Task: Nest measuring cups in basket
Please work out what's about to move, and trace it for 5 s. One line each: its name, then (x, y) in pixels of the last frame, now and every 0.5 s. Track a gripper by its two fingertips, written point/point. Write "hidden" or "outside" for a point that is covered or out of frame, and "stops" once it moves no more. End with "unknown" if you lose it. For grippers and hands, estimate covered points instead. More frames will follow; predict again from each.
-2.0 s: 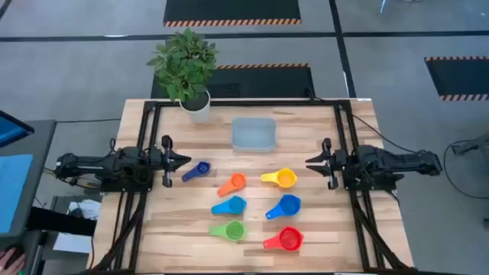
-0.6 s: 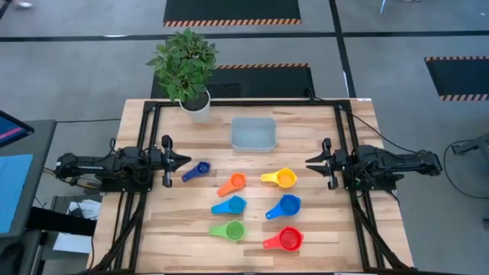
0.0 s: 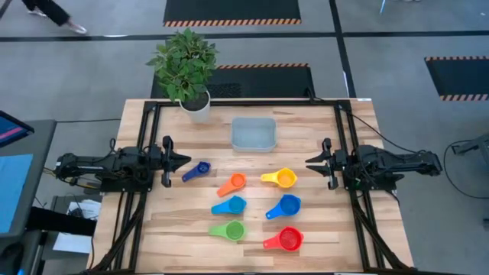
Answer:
robot's left gripper: (192, 160)/(192, 161) (191, 157)/(191, 157) (179, 141)/(179, 142) (199, 137)/(199, 138) (238, 140)/(238, 141) (247, 145)/(247, 148) (259, 163)/(259, 171) (278, 181)/(278, 189) (284, 193)/(286, 201) (280, 190)/(283, 198) (277, 192)/(281, 200)
robot's right gripper: (306, 167)/(305, 161) (306, 166)/(306, 161) (320, 145)/(319, 140) (312, 138)/(312, 133) (305, 144)/(305, 139) (298, 167)/(298, 162) (303, 189)/(303, 181) (321, 190)/(323, 184) (325, 193)/(326, 186) (328, 195)/(329, 188) (328, 195)/(329, 188)

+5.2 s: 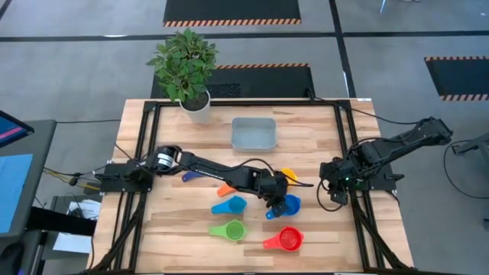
large blue measuring cup: (285, 206) (286, 207) (285, 208) (284, 216) (285, 227) (286, 236) (291, 238) (290, 237) (286, 236) stops
robot's left gripper: (280, 193)/(284, 201) (282, 197)/(285, 203) (284, 200)/(284, 200) (288, 199)/(288, 199) (288, 210)/(288, 210) (289, 225)/(289, 225) (291, 227)/(291, 227) (290, 226)/(290, 226) (289, 226)/(290, 228) (287, 221)/(288, 223) (251, 188)/(251, 189)

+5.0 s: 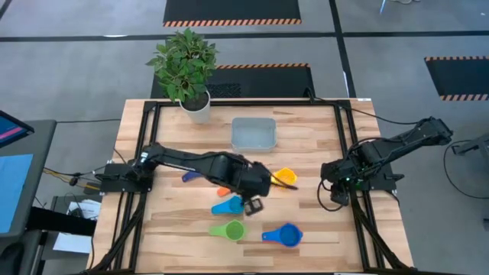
yellow measuring cup: (281, 178) (281, 178) (281, 178) (281, 178) (281, 178) (281, 178) (282, 180) (287, 193) (290, 227) (284, 236) (284, 237)
robot's left gripper: (251, 188)/(251, 189) (216, 186)/(216, 186) (218, 187)/(218, 187) (234, 168)/(235, 171) stops
robot's right gripper: (331, 198)/(332, 191) (293, 189)/(293, 182) (274, 164)/(276, 158) (282, 171)/(287, 163) (286, 174)/(291, 166) (287, 175)/(292, 169) (292, 174)/(292, 174) (300, 185)/(300, 185) (300, 220)/(300, 220) (297, 231)/(297, 231) (296, 231)/(296, 231)

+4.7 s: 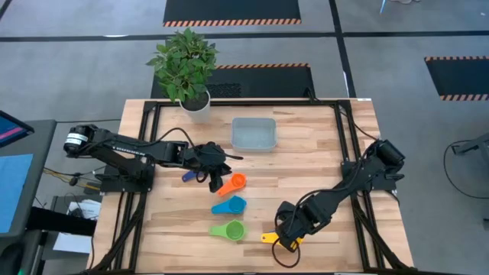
green measuring cup: (230, 231) (230, 231) (230, 231) (230, 231) (230, 231) (230, 231) (230, 231) (230, 231) (230, 231) (232, 229) (248, 223)
robot's left gripper: (231, 169)/(231, 172) (231, 170)/(232, 173) (231, 172)/(231, 174) (222, 194)/(222, 196) (233, 220)/(235, 225) (233, 217)/(236, 223) (229, 219)/(232, 225) (229, 218)/(233, 224) (230, 221)/(230, 222) (232, 224)/(233, 224) (247, 219)/(247, 220)
robot's right gripper: (296, 231)/(296, 231) (296, 231)/(296, 230) (295, 232)/(298, 228) (273, 212)/(277, 207) (305, 199)/(308, 190) (312, 196)/(314, 186) (314, 199)/(316, 189) (314, 199)/(317, 190) (314, 199)/(317, 190) (308, 187)/(311, 178) (319, 154)/(323, 148)

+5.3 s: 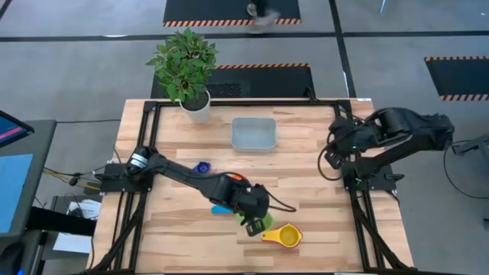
green measuring cup: (257, 219) (272, 222) (269, 223) (265, 220) (270, 208) (271, 206) (269, 207) (271, 213) (275, 215) stops
robot's left gripper: (259, 211)/(259, 211) (273, 212)/(273, 212) (272, 213)/(272, 213) (266, 213)/(266, 213) (274, 197)/(274, 197) (273, 199)/(273, 200) (272, 199)/(272, 200) (271, 203)/(272, 205) (248, 186)/(249, 190) (211, 196)/(211, 201) (207, 198)/(208, 203)
robot's right gripper: (326, 150)/(331, 144) (320, 162)/(323, 156) (314, 197)/(315, 189) (316, 212)/(318, 204) (322, 217)/(325, 209) (321, 217)/(324, 209) (321, 217)/(324, 209) (322, 218)/(326, 209) (325, 217)/(329, 208) (304, 205)/(308, 197) (283, 207)/(288, 199)

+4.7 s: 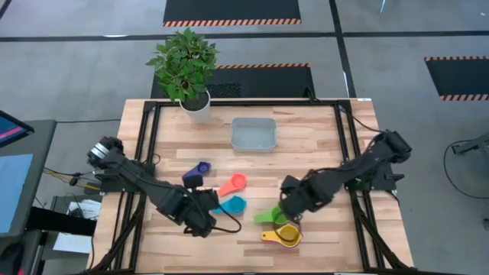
green measuring cup: (275, 215) (274, 216) (274, 216) (275, 214) (279, 215) (282, 226) (281, 236) stops
robot's left gripper: (207, 201)/(208, 206) (207, 198)/(208, 202) (208, 198)/(209, 203) (208, 198)/(209, 203) (202, 194)/(203, 199) stops
robot's right gripper: (295, 202)/(300, 194) (283, 210)/(288, 201) (280, 213)/(285, 204) (280, 208)/(281, 206) (294, 203)/(295, 202) (291, 228)/(291, 228) (295, 231)/(295, 231) stops

